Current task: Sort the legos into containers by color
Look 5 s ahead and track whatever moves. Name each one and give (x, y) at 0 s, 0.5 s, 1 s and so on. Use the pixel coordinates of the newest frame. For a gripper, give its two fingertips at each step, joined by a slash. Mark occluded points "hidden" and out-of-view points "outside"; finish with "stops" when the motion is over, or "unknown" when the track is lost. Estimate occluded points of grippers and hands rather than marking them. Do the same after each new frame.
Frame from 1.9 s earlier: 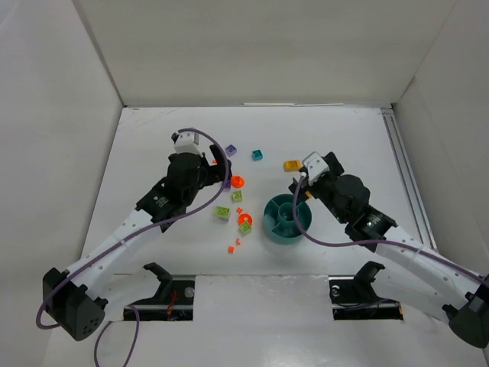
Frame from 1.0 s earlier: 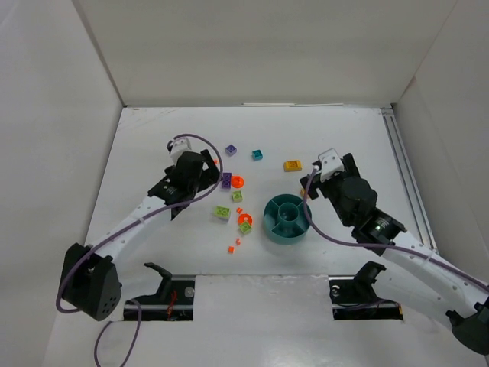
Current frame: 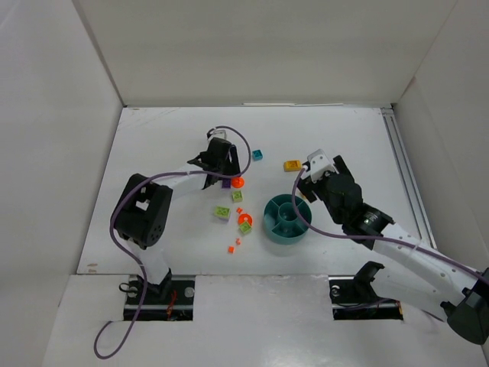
dark purple rectangular brick: (227, 180) (226, 180) hidden hidden (270, 202) (272, 207) (273, 213) (271, 218) stops
robot's left gripper: (219, 173)/(236, 171) (221, 178)/(229, 177) (224, 168)/(231, 167) (254, 182)/(261, 184) (263, 195)/(270, 197) (270, 192)/(276, 193) (268, 195)/(281, 197) (242, 176)/(266, 174) (216, 152)/(240, 144) (217, 145)/(236, 138) (226, 150)/(239, 146)
robot's right gripper: (308, 178)/(333, 164) (309, 179)/(333, 165) (309, 179)/(334, 166) (321, 183)/(348, 172) (320, 187)/(347, 175) (321, 188)/(347, 176) (321, 189)/(348, 177) (321, 189)/(349, 177) (325, 180)/(354, 172) (336, 173)/(364, 168) (336, 175)/(362, 169)

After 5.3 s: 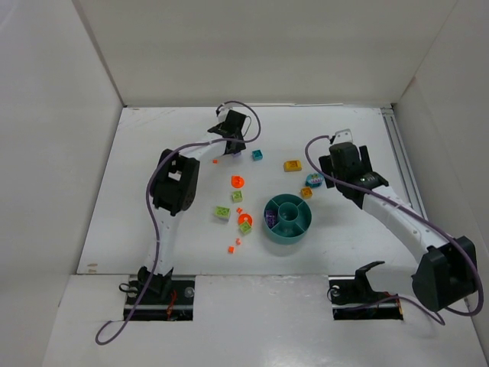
small purple square brick: (236, 153) hidden hidden hidden (271, 220) stops
wide lime green brick: (222, 212) (222, 212) hidden hidden hidden hidden (222, 212) (222, 212) (222, 212) (224, 211) (232, 202)
lavender brick: (223, 216) (223, 216) hidden hidden hidden hidden (223, 216) (223, 216) (223, 216) (225, 216) (234, 206)
robot's left gripper: (231, 150)/(238, 148) (236, 154)/(244, 153) (264, 191)/(272, 192) (272, 199)/(279, 200) (270, 203)/(278, 203) (257, 201)/(280, 203) (208, 214)/(233, 203) (208, 217)/(225, 204) (215, 216)/(225, 206) (219, 213)/(225, 205) (223, 206)/(230, 200)
robot's right gripper: (336, 175)/(363, 169) (341, 180)/(369, 175) (344, 184)/(372, 180) (343, 188)/(371, 182) stops

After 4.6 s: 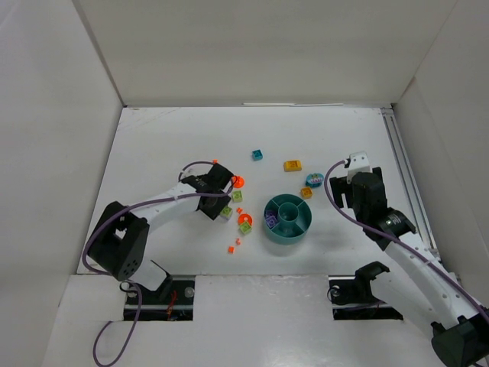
wide lime green brick: (225, 211) (234, 200) (252, 198) (259, 207) (259, 206) (254, 200) (238, 185) hidden hidden hidden (254, 203)
lavender brick: (226, 216) (236, 203) (258, 199) (268, 208) (267, 207) (268, 202) (274, 196) (272, 206) (271, 211) stops
robot's left gripper: (219, 212)/(225, 205) (227, 198)/(233, 193) (250, 184)/(255, 189) (263, 202)/(263, 212) (263, 201)/(263, 211) (260, 197)/(261, 207) (235, 179)/(241, 184) (226, 181)/(233, 181) (225, 181)/(232, 181) (232, 186)/(240, 187) (252, 194)/(258, 197)
robot's right gripper: (341, 190)/(369, 184) (339, 190)/(366, 183) (295, 201)/(308, 176) (281, 214)/(278, 182) (266, 217)/(261, 195) (265, 212)/(263, 201) (278, 196)/(281, 186) (274, 207)/(277, 198) (272, 209)/(275, 199) (273, 207)/(282, 185) (317, 180)/(341, 162)

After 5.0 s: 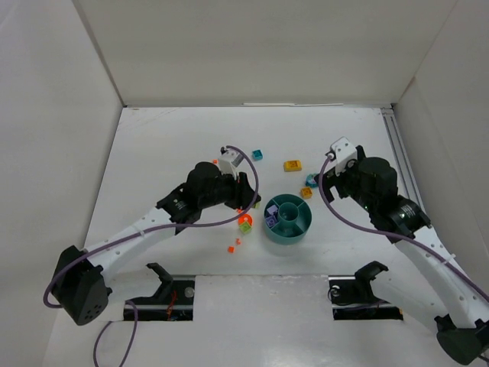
wide lime green brick: (254, 203) hidden hidden hidden hidden (280, 206) (280, 206) (280, 206) (280, 206) (280, 206) hidden
robot's left gripper: (253, 194)/(259, 197) (280, 179)/(286, 182) (290, 187)/(296, 191) (285, 193)/(292, 197) (276, 194)/(287, 199) (261, 184)/(285, 192) (234, 192)/(257, 191) (230, 197)/(248, 194) (237, 195)/(244, 194) (266, 186)/(273, 187) (273, 199)/(282, 203)
robot's right gripper: (319, 180)/(344, 163) (323, 184)/(348, 167) (328, 185)/(354, 168) (328, 186)/(353, 169) (327, 187)/(352, 169) (324, 189)/(347, 171) (326, 190)/(350, 173) stops

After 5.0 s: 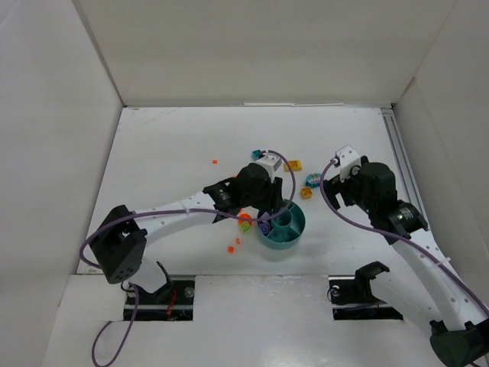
robot's left gripper: (273, 199)/(282, 203) (265, 196)/(290, 205) (222, 208)/(247, 204) (225, 228)/(247, 223) (232, 230)/(254, 226) (238, 228)/(253, 226) (240, 229)/(254, 228) (241, 224)/(250, 223) (263, 191)/(272, 191) (275, 198)/(284, 200) (275, 200)/(289, 203)

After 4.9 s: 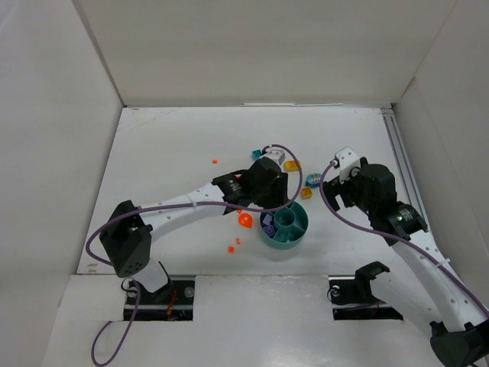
small lime green brick: hidden hidden (279, 204) (272, 209) stops
robot's left gripper: (276, 200)/(287, 202) (266, 199)/(282, 201) (261, 194)/(281, 196) (260, 198)/(278, 199) (251, 194)/(270, 194) (228, 213)/(243, 209) (233, 215)/(248, 216) (238, 216)/(251, 218) (240, 221)/(248, 222) (246, 224)/(248, 224) (241, 217)/(242, 217)

